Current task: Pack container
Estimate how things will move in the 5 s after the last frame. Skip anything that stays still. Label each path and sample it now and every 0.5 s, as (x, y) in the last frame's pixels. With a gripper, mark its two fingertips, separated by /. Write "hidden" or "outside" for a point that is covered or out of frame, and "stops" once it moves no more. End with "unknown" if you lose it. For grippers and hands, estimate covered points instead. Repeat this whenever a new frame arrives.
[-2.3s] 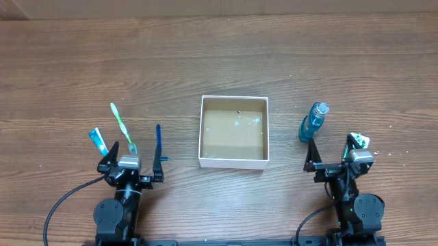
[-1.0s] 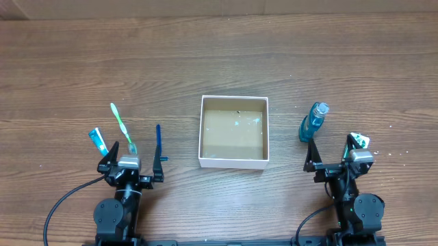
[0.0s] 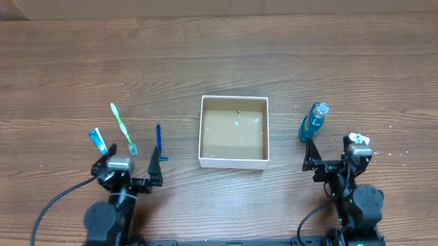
blue mouthwash bottle: (313, 122) (313, 122) (313, 122) (313, 122) (312, 113) (289, 100) (221, 116) (214, 117) stops
robot's left gripper: (116, 145)/(155, 148) (100, 132)/(142, 128) (113, 128)/(153, 124) stops
robot's right gripper: (310, 139)/(344, 138) (317, 79)/(356, 84) (306, 95)/(340, 104) (300, 111)/(329, 119) (310, 114)/(321, 117) (288, 86)/(301, 86) (214, 107)/(226, 106) (205, 113)/(231, 110) (344, 71)/(379, 96) (354, 129)/(379, 152) (351, 145)/(365, 157)

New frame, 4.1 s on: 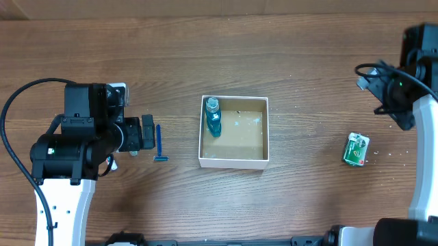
green and white packet: (356, 149) (355, 150) (354, 150) (309, 133) (256, 120) (243, 128) stops
blue razor: (159, 143) (159, 143) (159, 143) (159, 143) (159, 143) (159, 143) (159, 143) (158, 144) (152, 148) (179, 147) (207, 147)
robot's left gripper: (113, 130)/(153, 126) (113, 130)/(153, 126) (113, 130)/(153, 126) (113, 130)/(153, 126) (113, 130)/(153, 125) (113, 130)/(153, 125) (119, 132)/(156, 125) (139, 149)/(169, 143) (152, 150)/(154, 149) (221, 115)/(222, 116) (229, 128)/(248, 140)
robot's right gripper: (367, 87)/(396, 115) (350, 135)/(374, 158) (351, 146)/(363, 156) (340, 85)/(355, 93) (243, 122)/(260, 121) (237, 120)/(262, 118) (319, 97)/(355, 110) (318, 111)/(351, 126) stops

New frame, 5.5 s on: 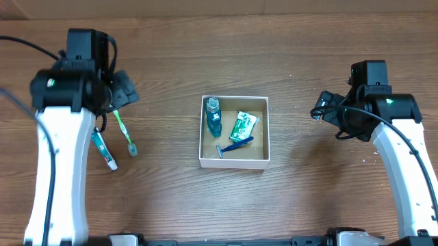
green toothbrush: (124, 129) (124, 129) (127, 128) (143, 108) (206, 127) (241, 141) stops
toothpaste tube: (103, 148) (103, 148) (103, 148) (103, 148) (103, 148) (103, 148) (103, 148) (103, 148) (101, 150) (157, 70) (213, 119)
robot's left gripper: (85, 112)/(123, 93) (112, 136)/(141, 122) (131, 134)/(132, 133) (150, 105)/(151, 105) (235, 132)/(235, 133) (229, 135)/(236, 144) (100, 99)/(143, 88) (84, 165)/(109, 142) (105, 156)/(106, 155) (159, 85)/(161, 86) (237, 134)/(239, 136)
robot's right gripper: (317, 111)/(350, 126) (317, 111)/(350, 126) (317, 112)/(350, 126) (317, 111)/(350, 126) (330, 110)/(361, 129) (341, 111)/(370, 134) stops

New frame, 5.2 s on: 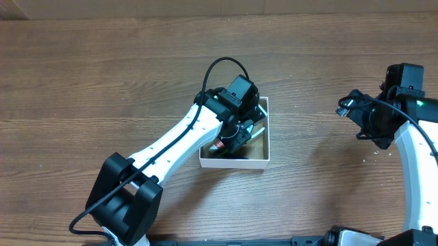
toothpaste tube: (231, 136) (223, 135) stops
robot's left gripper: (232, 133)/(241, 143) (171, 85)/(200, 94) (92, 86)/(133, 74) (84, 158)/(129, 151) (95, 183)/(137, 176) (95, 183)/(137, 176) (95, 183)/(137, 176) (95, 183)/(137, 176) (106, 166)/(144, 160) (121, 143)/(158, 146) (121, 143)/(159, 146)
robot's right gripper: (341, 110)/(370, 133) (321, 101)/(352, 117) (295, 79)/(329, 84) (321, 131)/(357, 139) (320, 146)/(355, 155) (320, 146)/(352, 150) (311, 139)/(346, 137) stops

